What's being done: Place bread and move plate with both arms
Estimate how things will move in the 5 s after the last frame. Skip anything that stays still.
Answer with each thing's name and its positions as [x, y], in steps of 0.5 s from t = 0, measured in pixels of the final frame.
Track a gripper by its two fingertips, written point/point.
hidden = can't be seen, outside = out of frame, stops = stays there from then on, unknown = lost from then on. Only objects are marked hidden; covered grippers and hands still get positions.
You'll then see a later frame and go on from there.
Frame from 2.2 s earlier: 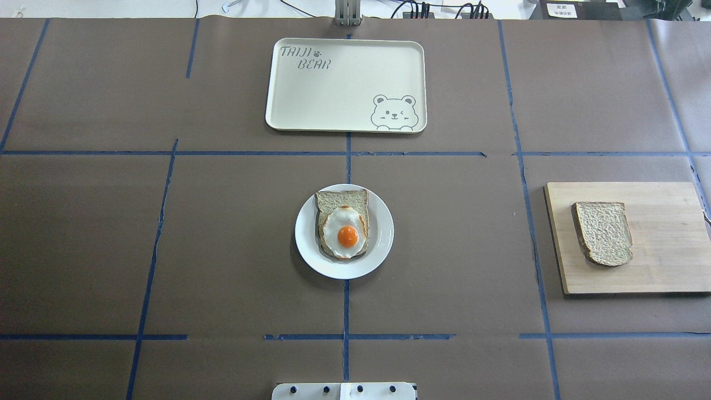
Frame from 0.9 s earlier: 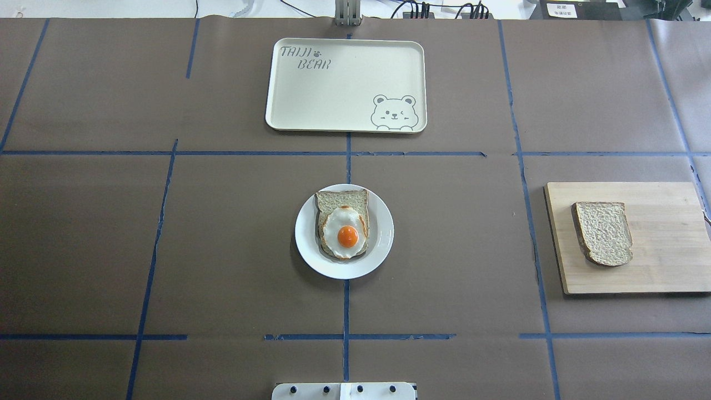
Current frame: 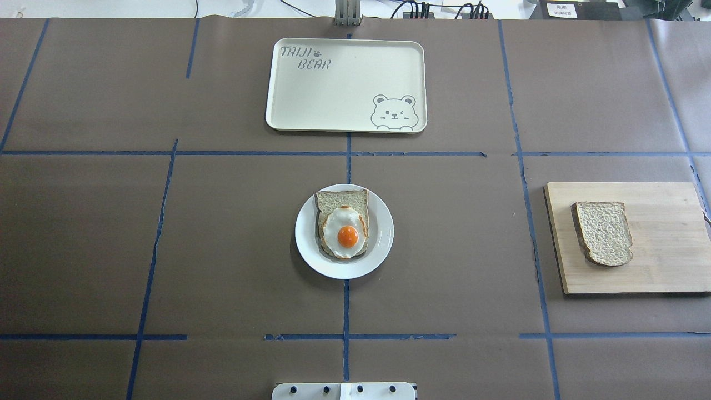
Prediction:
plain bread slice: [603, 232] [603, 232] [603, 232] [603, 232] [603, 232] [603, 232] [603, 232] [603, 232] [593, 230] [572, 226] [495, 187]
robot's right gripper: outside outside [691, 206]/outside [636, 218]/[673, 219] [631, 218]/[663, 222] [616, 220]/[645, 224] [612, 225]/[638, 228] [619, 229]/[626, 230] [621, 232]/[622, 232] [595, 217]/[596, 217] [519, 177]/[520, 177]

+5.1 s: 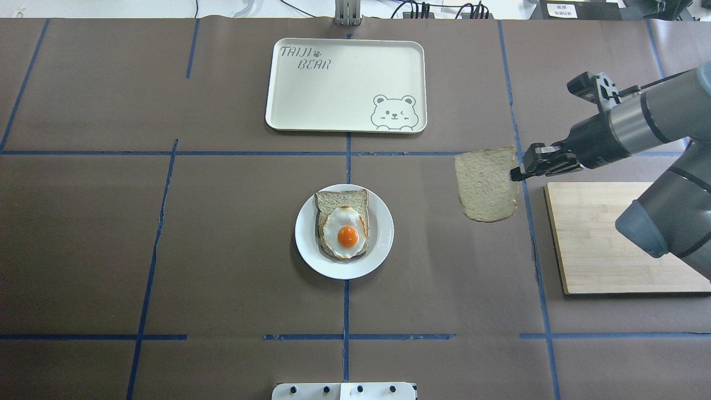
plain bread slice: [487, 183] [410, 190] [350, 200] [342, 216] stops
robot's right gripper: [508, 176]/[509, 177] [413, 183]/[414, 183] [372, 194]/[373, 194] [365, 214]/[366, 214] [364, 220]/[366, 220] [367, 220]/[368, 220] [370, 219]/[371, 219] [369, 217]/[370, 217] [369, 215]/[370, 215] [363, 214]/[376, 214] [360, 203]/[395, 204]

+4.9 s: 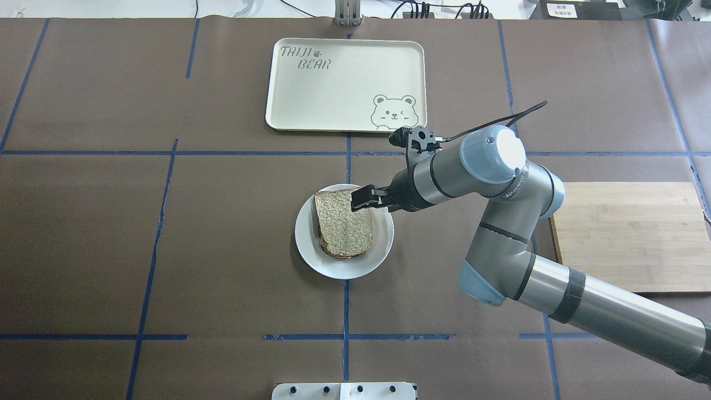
robot's left gripper: outside outside [31, 193]/[66, 188] [198, 217]/[231, 209] [266, 230]/[293, 212] [287, 233]/[310, 212] [290, 234]/[309, 213] [298, 236]/[312, 218] [302, 239]/[312, 227] [311, 243]/[321, 232] [317, 242]/[322, 236]
robot's right gripper: [357, 206]/[389, 207] [425, 193]/[459, 198] [511, 178]/[549, 188] [545, 175]/[584, 187] [550, 176]/[589, 189] stops

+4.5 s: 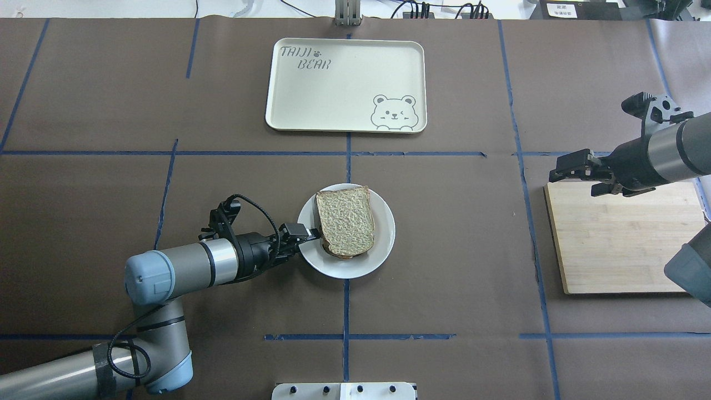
plain bread slice: [345, 220] [347, 217] [348, 201] [345, 145] [343, 97] [342, 77] [340, 66] stops
white plate with egg toast: [347, 231] [349, 229] [350, 213] [348, 159] [346, 112] [346, 90] [344, 79] stops
robot's left gripper: [311, 243]/[320, 232] [317, 242]/[322, 236] [322, 238]/[323, 237] [327, 198]/[328, 196] [323, 125]/[324, 123] [333, 100]/[334, 99] [328, 100]/[329, 99] [323, 105]/[329, 91] [300, 96]/[308, 79] [224, 86]/[238, 67] [82, 92]/[112, 86]
robot's right gripper: [552, 178]/[590, 190] [552, 178]/[591, 191] [553, 178]/[592, 191] [560, 181]/[600, 194] [575, 186]/[615, 200] [584, 189]/[624, 204] [585, 190]/[625, 204] [586, 191]/[626, 205] [586, 191]/[627, 206] [606, 188]/[647, 202] [679, 183]/outside

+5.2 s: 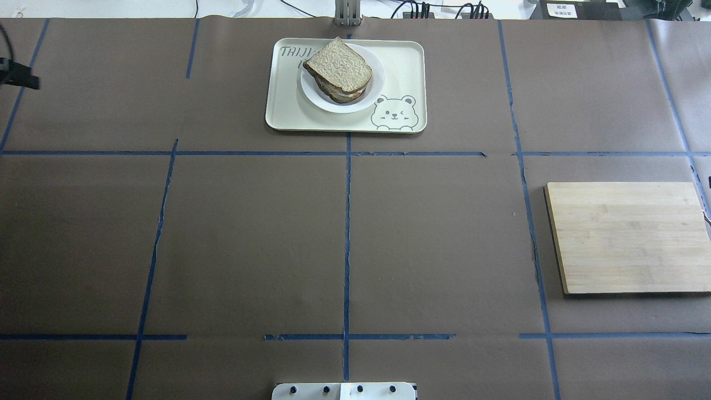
robot's left gripper: outside/[32, 87] outside outside outside outside outside stops

